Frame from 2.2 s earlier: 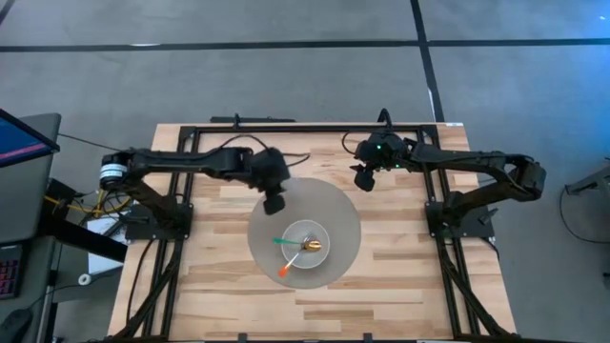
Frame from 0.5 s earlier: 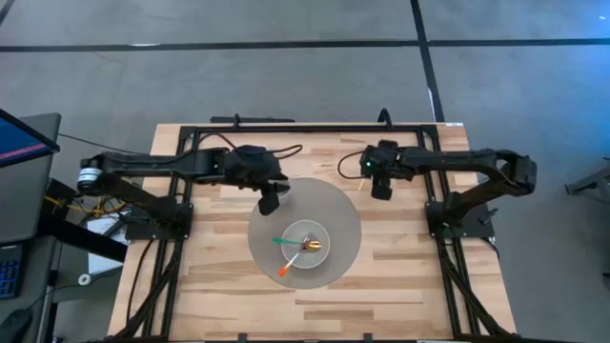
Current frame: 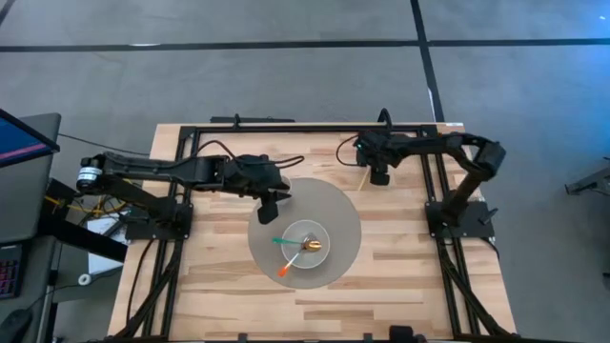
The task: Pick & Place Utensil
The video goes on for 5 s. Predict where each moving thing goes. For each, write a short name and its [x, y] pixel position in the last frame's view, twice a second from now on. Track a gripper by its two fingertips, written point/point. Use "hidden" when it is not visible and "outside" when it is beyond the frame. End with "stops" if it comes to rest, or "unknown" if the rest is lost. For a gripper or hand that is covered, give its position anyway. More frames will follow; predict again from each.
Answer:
thin yellow utensil: [367, 171] hidden hidden hidden [301, 170] [290, 175] [295, 181] stops
robot's left gripper: [290, 188]/[291, 195] [287, 193]/[288, 200] [288, 193]/[289, 199] [287, 185]/[288, 191] [277, 178]/[277, 178] [277, 178]/[277, 179] [277, 180]/[277, 180] [271, 173]/[271, 173] [242, 169]/[242, 169] [222, 183]/[222, 184] [228, 189]/[228, 189]
robot's right gripper: [374, 164]/[375, 153] [372, 167]/[371, 165] [362, 165]/[362, 165] [342, 143]/[342, 143] [301, 171]/[301, 171] [289, 178]/[289, 178] [286, 182]/[286, 176] [313, 164]/[314, 149] [393, 161]/[395, 150] [397, 181]/[397, 172] [385, 188]/[385, 180]

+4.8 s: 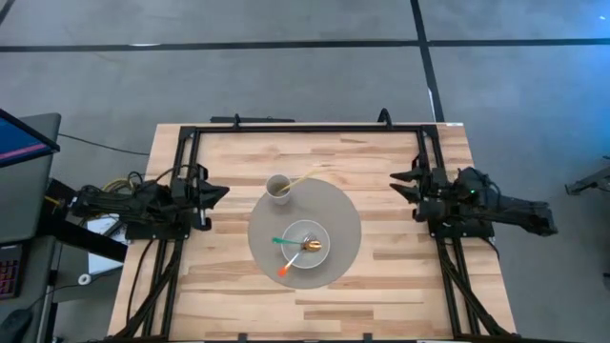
robot's left gripper: [228, 189]/[228, 189] [229, 189]/[229, 190] [233, 191]/[233, 192] [238, 195]/[238, 195] stops

